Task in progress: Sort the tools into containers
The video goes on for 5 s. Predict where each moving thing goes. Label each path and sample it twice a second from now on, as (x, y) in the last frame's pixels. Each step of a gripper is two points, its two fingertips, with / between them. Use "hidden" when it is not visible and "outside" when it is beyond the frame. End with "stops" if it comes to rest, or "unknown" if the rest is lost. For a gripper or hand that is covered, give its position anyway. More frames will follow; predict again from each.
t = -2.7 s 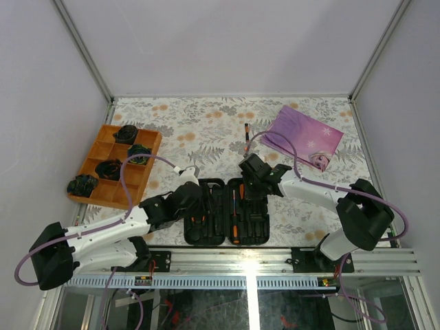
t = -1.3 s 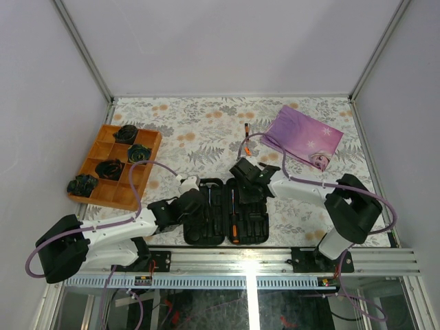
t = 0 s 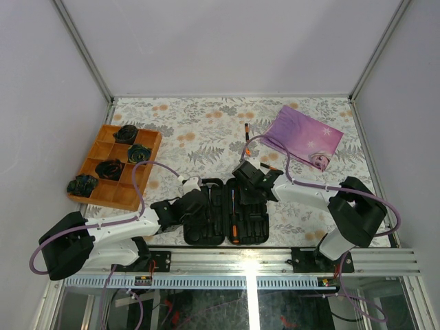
robot's left gripper: (205, 217)/(215, 216) (205, 217)/(215, 216) (205, 217)/(215, 216) (205, 217)/(215, 216) (205, 217)/(215, 216) (206, 217)/(216, 216) (207, 217)/(216, 216) (207, 216)/(216, 216) (206, 216)/(213, 216) (201, 205)/(211, 205) (187, 186)/(196, 183)
robot's right gripper: (241, 201)/(245, 200) (239, 200)/(246, 200) (239, 196)/(246, 196) (241, 194)/(243, 193) (243, 196)/(244, 196) (243, 199)/(244, 199) (244, 202)/(245, 201) (244, 203)/(245, 203) (238, 195)/(245, 194) (261, 177)/(273, 176) (266, 175)/(280, 172)

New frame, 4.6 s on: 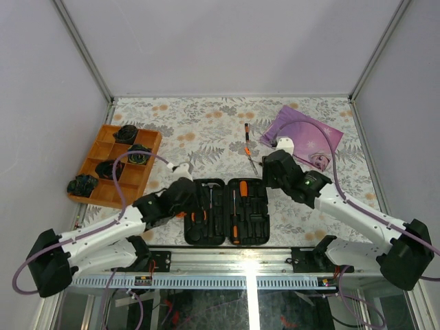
small orange and black screwdriver: (268, 166) (268, 166) (268, 166) (268, 166) (269, 167) (273, 168) (282, 165) (273, 178) (262, 197) (256, 213) (265, 219)
robot's left gripper: (199, 201)/(209, 200) (186, 184)/(196, 181) (182, 179)/(193, 177) (180, 180)/(191, 179) (177, 178)/(188, 177) (177, 179)/(188, 177) (177, 179)/(188, 177) (178, 180)/(189, 178) stops
robot's right gripper: (264, 176)/(277, 175) (265, 175)/(278, 172) (263, 164)/(273, 159) (263, 166)/(270, 162) (265, 167)/(267, 165) (270, 163)/(272, 162) (279, 155)/(281, 155) (271, 170)/(273, 170) (259, 195)/(261, 195) (252, 211)/(255, 211) (265, 215)/(267, 215)

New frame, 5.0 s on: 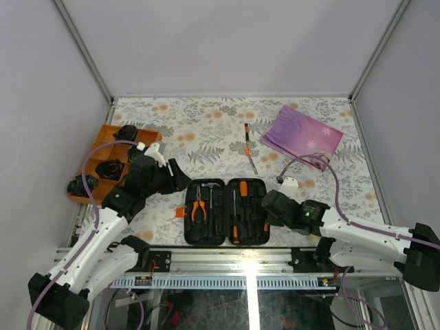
small orange and black screwdriver: (266, 219) (254, 221) (253, 225) stops
robot's right gripper: (265, 215)/(268, 216) (253, 219)/(255, 219) (251, 223)/(254, 223) (253, 223)/(258, 223) (254, 221)/(257, 221) (252, 217)/(254, 217) (254, 219)/(256, 219) (253, 219)/(254, 219) (253, 222)/(254, 222) (253, 224)/(253, 224) (229, 177)/(237, 175)

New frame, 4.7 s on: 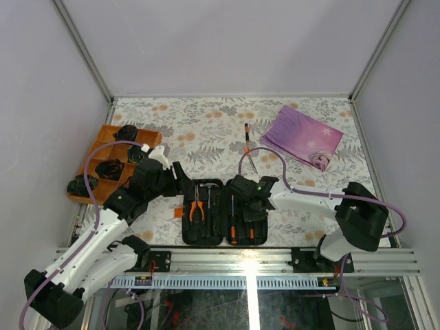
small orange and black screwdriver: (247, 135) (247, 135) (247, 135) (247, 135) (248, 135) (249, 133) (250, 134) (246, 147) (243, 158) (240, 169) (238, 177)
robot's left gripper: (180, 183)/(193, 182) (180, 183)/(192, 182) (179, 183)/(192, 182) (180, 183)/(193, 182) (180, 183)/(193, 182) (181, 183)/(194, 182) (180, 183)/(194, 182) (182, 184)/(196, 184) (188, 188)/(202, 190) (187, 187)/(200, 190) (185, 181)/(200, 184)
robot's right gripper: (248, 220)/(252, 219) (247, 150)/(259, 148) (249, 138)/(263, 134) (241, 131)/(254, 129) (245, 138)/(254, 137) (248, 137)/(250, 137) (251, 128)/(253, 128) (255, 136)/(257, 136) (249, 167)/(251, 166) (249, 169)/(250, 168) (235, 187)/(236, 185)

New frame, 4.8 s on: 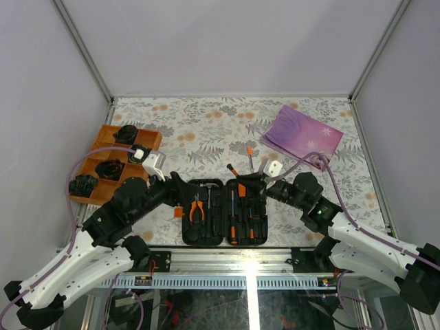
small orange and black screwdriver: (238, 176) (238, 180) (239, 184) (239, 188) (238, 188) (237, 188) (235, 185) (230, 178) (227, 172) (226, 169) (226, 167)
robot's left gripper: (186, 183)/(200, 187) (186, 180)/(202, 184) (200, 185)/(214, 190) (211, 198)/(222, 203) (219, 196)/(228, 200) (226, 198)/(229, 200) (227, 197)/(229, 198) (222, 189)/(224, 190) (218, 184)/(221, 185) (217, 181)/(220, 182) (220, 179)/(222, 180)
robot's right gripper: (238, 179)/(239, 176) (236, 195)/(236, 192) (240, 190)/(240, 188) (240, 188)/(239, 186) (237, 191)/(236, 189) (235, 190)/(234, 188) (236, 192)/(233, 184) (237, 188)/(239, 172) (242, 176)/(254, 165) (242, 166)/(252, 165) (227, 160)/(233, 164)

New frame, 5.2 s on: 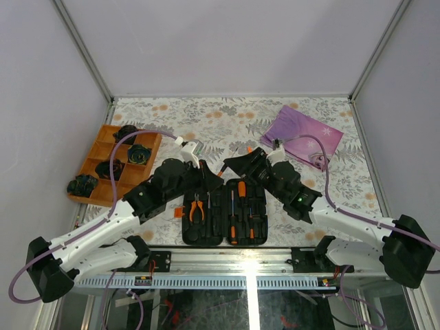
small orange and black screwdriver: (225, 166) (225, 166) (227, 167) (229, 174) (226, 185) (223, 188) (220, 189) (218, 190) (221, 188) (226, 185) (228, 184)
robot's left gripper: (221, 179)/(223, 179) (222, 179)/(224, 180) (222, 181)/(227, 182) (217, 178)/(229, 182) (215, 173)/(226, 175) (215, 172)/(222, 172) (219, 172)/(219, 172) (216, 170)/(217, 170) (216, 170)/(216, 170) (209, 171)/(219, 171) (189, 175)/(200, 172)
robot's right gripper: (225, 159)/(230, 164) (222, 161)/(223, 162) (224, 162)/(225, 162) (236, 163)/(237, 163) (223, 178)/(224, 178) (215, 184)/(216, 184) (214, 185)/(215, 185) (215, 187)/(220, 183) (215, 186)/(217, 185) (219, 183)/(220, 183) (233, 186)/(235, 186)

